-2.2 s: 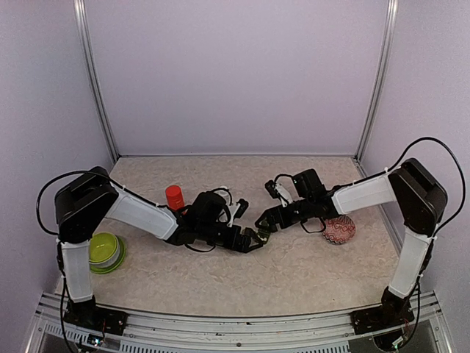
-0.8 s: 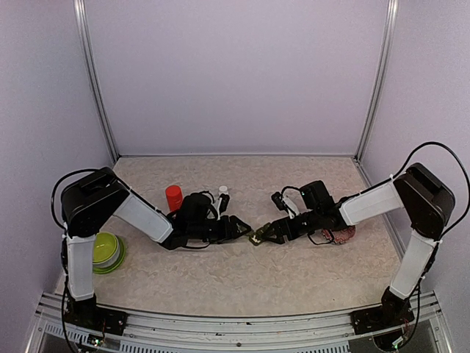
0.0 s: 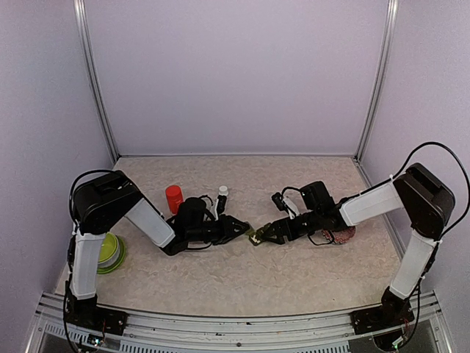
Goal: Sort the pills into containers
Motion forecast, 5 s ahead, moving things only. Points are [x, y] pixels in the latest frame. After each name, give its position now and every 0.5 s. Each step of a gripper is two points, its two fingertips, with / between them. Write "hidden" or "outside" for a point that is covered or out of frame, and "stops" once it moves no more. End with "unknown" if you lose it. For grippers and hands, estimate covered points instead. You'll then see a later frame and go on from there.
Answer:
robot's right gripper: [263, 237]/[277, 232] [263, 237]/[277, 232] [263, 235]/[277, 230] [265, 233]/[279, 228] [263, 235]/[275, 230] [262, 240]/[271, 234] [263, 243]/[268, 239] [263, 241]/[265, 239] [263, 241]/[264, 240] stops

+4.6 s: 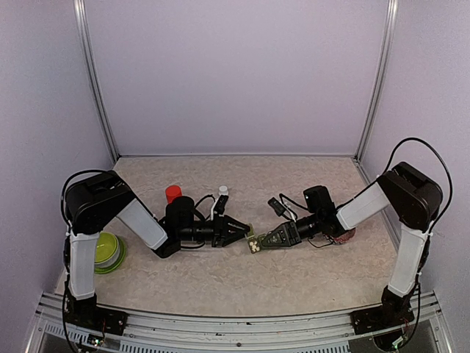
green pill organizer: [265, 241] [265, 241] [265, 242] [266, 242] [268, 240] [269, 238] [268, 236] [269, 235] stops
robot's left gripper: [246, 234]/[249, 229] [244, 236]/[251, 225] [248, 231]/[254, 221] [257, 233]/[261, 226] [261, 241]/[265, 236] [261, 249]/[266, 244] [259, 245]/[265, 239] [250, 244]/[259, 236] [249, 243]/[259, 236] [253, 241]/[262, 235] [257, 242]/[263, 238]
robot's right gripper: [263, 243]/[264, 243] [263, 243]/[264, 243] [263, 244]/[264, 244] [263, 244]/[264, 244] [265, 242]/[266, 242] [267, 239]/[267, 240] [268, 239]/[268, 239] [268, 238]/[268, 238] [270, 236]/[269, 236] stops

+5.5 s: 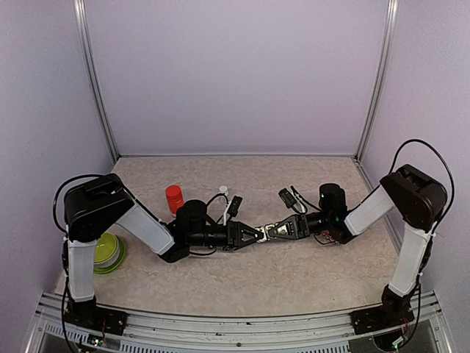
green pill organizer: [270, 232] [270, 232] [270, 233] [270, 234] [269, 234] [264, 235] [262, 235] [264, 234] [267, 231] [269, 222] [269, 219]
robot's left gripper: [260, 238]/[262, 236] [258, 239]/[264, 234] [259, 238]/[263, 235] [260, 238]/[262, 236] [258, 239]/[260, 238] [252, 240]/[254, 238] [250, 239]/[252, 237] [246, 238]/[253, 233] [237, 210]/[256, 229] [224, 209]/[243, 241] [248, 219]/[262, 259]
robot's right gripper: [270, 233]/[269, 234] [270, 234]/[269, 235] [270, 236]/[269, 236] [270, 236]/[269, 236] [270, 235]/[268, 236] [270, 235]/[268, 236] [270, 234]/[269, 234] [270, 234]/[269, 235] [275, 228]/[275, 229] [280, 223]/[279, 224] [278, 217]/[277, 218]

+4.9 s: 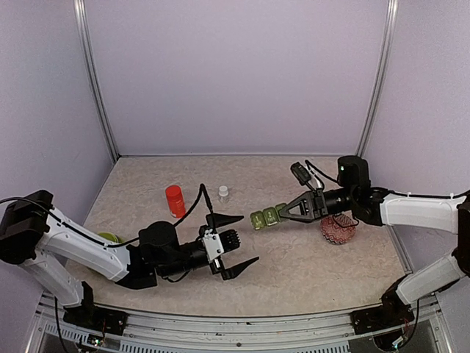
green pill organizer: [270, 216] [266, 222] [264, 225] stops
robot's left gripper: [243, 218]/[257, 258] [254, 216]/[268, 254] [263, 218]/[273, 245] [261, 221]/[270, 244] [260, 222]/[267, 240] [260, 223]/[266, 240] [260, 221]/[268, 241] [258, 222]/[266, 240] [258, 223]/[265, 241] [259, 223]/[265, 237] [257, 217]/[268, 243]
robot's right gripper: [280, 214]/[279, 215] [274, 222]/[274, 223] [272, 225]/[272, 226] stops

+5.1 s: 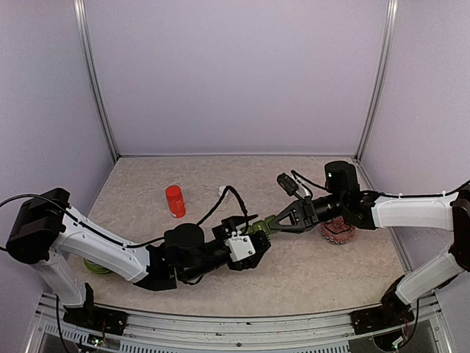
green pill organizer: [261, 227] [261, 227] [261, 228] [261, 228] [262, 227] [265, 221] [267, 218] [268, 219] [269, 220] [270, 219] [270, 217]
robot's left gripper: [256, 217]/[269, 245] [259, 219]/[268, 237] [260, 222]/[267, 237] [257, 220]/[268, 239] [245, 195]/[268, 223] [239, 190]/[256, 208] [253, 206]/[264, 214] [266, 214]/[269, 216] [267, 216]/[270, 217] [261, 216]/[267, 220] [258, 216]/[263, 219]
robot's right gripper: [270, 226]/[269, 228] [270, 226]/[269, 228] [269, 228]/[269, 229] [270, 228]/[271, 229] [271, 225]/[272, 226] [275, 217]/[275, 218] [277, 214]/[276, 214] [278, 217]/[277, 217] [279, 219]/[278, 219] [280, 216]/[279, 216] [280, 215]/[279, 215]

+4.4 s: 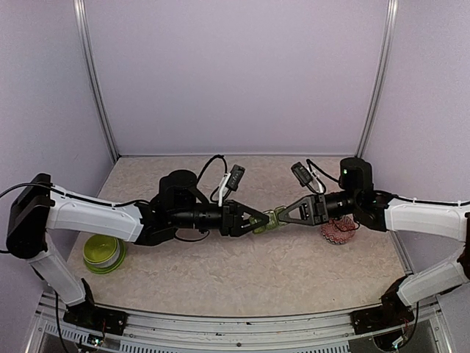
green pill organizer: [270, 219] [270, 217] [271, 216] [272, 215] [278, 219] [284, 223] [290, 227] [296, 231] [299, 233] stops
robot's left gripper: [261, 216]/[268, 219] [259, 216]/[263, 219] [258, 217]/[263, 220] [259, 218]/[261, 219] [262, 218]/[264, 219] [268, 220]/[266, 221] [281, 228]/[277, 228] [287, 235]/[283, 234] [291, 239]/[286, 237] stops
robot's right gripper: [279, 217]/[278, 217] [280, 215]/[279, 215] [281, 214]/[280, 214] [282, 212]/[280, 212] [295, 225]/[287, 209] [309, 235]/[306, 198] [304, 254]/[302, 206] [299, 259]/[298, 215] [301, 255]/[302, 214] [301, 255]/[301, 215] [299, 255]/[298, 221]

